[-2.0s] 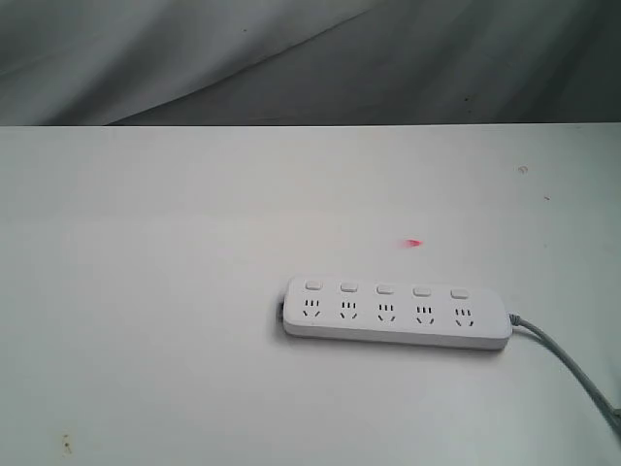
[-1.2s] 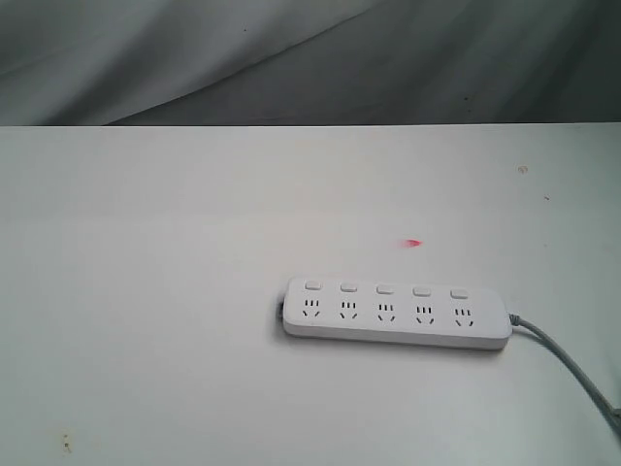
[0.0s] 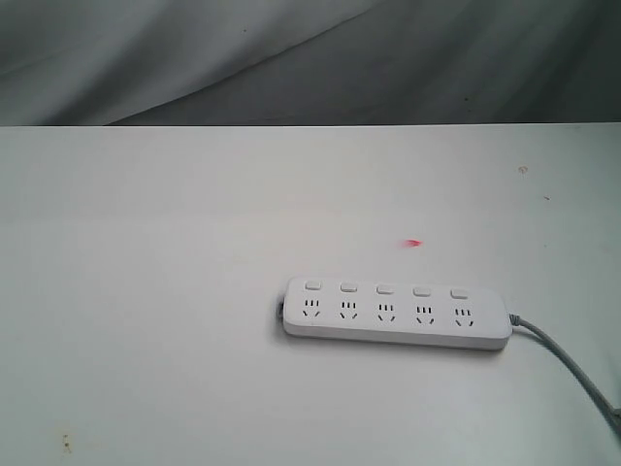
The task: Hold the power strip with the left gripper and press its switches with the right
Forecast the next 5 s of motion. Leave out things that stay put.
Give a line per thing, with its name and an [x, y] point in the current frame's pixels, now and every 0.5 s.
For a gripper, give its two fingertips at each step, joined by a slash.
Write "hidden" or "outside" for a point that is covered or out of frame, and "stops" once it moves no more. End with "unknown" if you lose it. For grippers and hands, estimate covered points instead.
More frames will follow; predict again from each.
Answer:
robot's left gripper: outside [6, 170]/[6, 170] [20, 182]/[20, 182] [103, 223]/[103, 245] [208, 208]/[208, 283] [292, 249]/[288, 315] [304, 241]/[304, 302] [300, 255]/[301, 311] stops

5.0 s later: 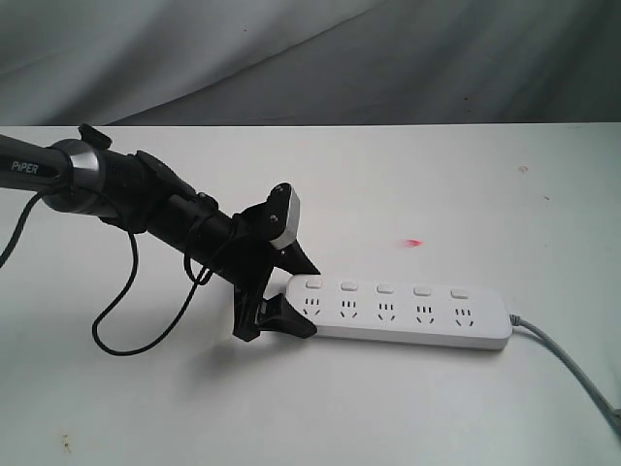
robot's right gripper: outside outside outside outside outside [448, 142]/[451, 138] [347, 214]/[356, 193] [335, 218]/[341, 194] [313, 265]/[317, 236] [309, 272]/[314, 244] [304, 275]/[309, 246]

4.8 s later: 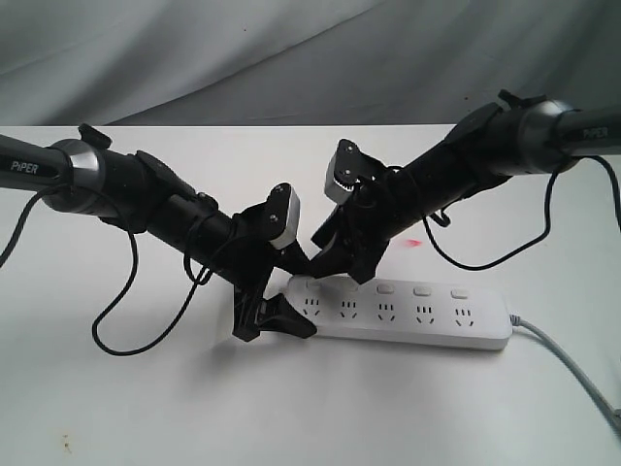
robot's right gripper: [306, 273]/[311, 245] [308, 278]/[312, 248] [309, 279]/[313, 249] [303, 291]/[307, 262] [306, 276]/[310, 246] [310, 288]/[315, 259] [343, 241]/[347, 213] [348, 275]/[353, 248] [344, 276]/[349, 250] [344, 278]/[349, 251] [332, 292]/[337, 266]

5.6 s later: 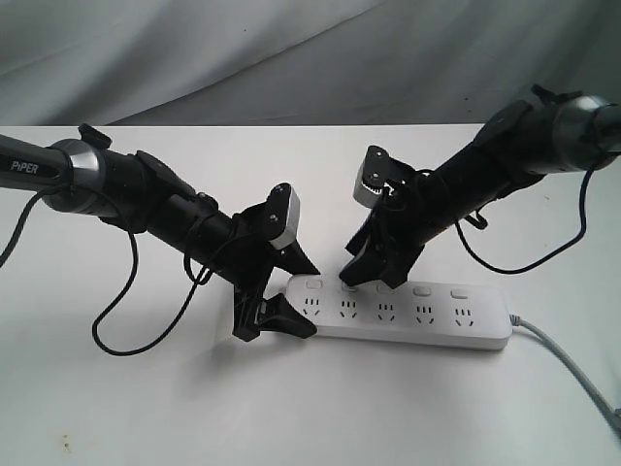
robot's right gripper: [342, 284]/[347, 256] [346, 289]/[352, 262] [343, 291]/[350, 265] [380, 241]/[384, 214] [379, 269]/[384, 241] [375, 278]/[381, 251] [379, 284]/[385, 257] [384, 287]/[390, 260] [372, 293]/[381, 266] stops

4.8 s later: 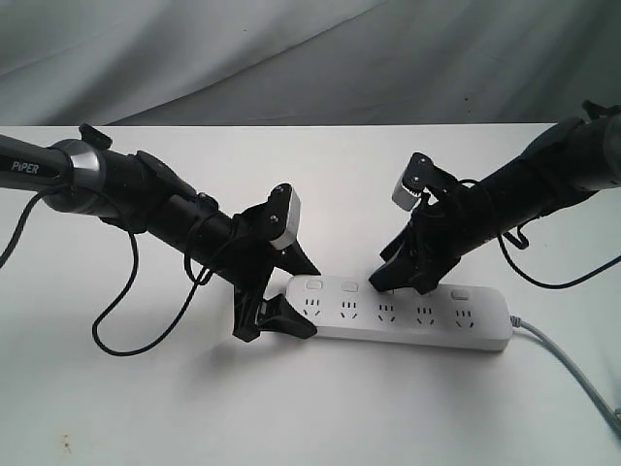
robot's right gripper: [379, 297]/[388, 272] [386, 266]/[393, 238] [418, 267]/[425, 240] [415, 285]/[422, 258] [415, 290]/[422, 265] [414, 287]/[422, 262] [451, 261]/[457, 235] [450, 287]/[457, 262] [452, 292]/[460, 268] [459, 294]/[468, 271] [459, 295]/[468, 272]

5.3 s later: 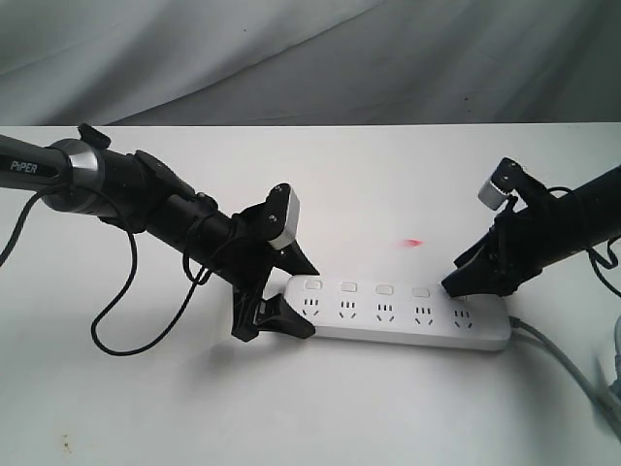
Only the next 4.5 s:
robot's right gripper: [445, 295]/[455, 275] [524, 10]/outside outside outside outside outside outside outside outside outside

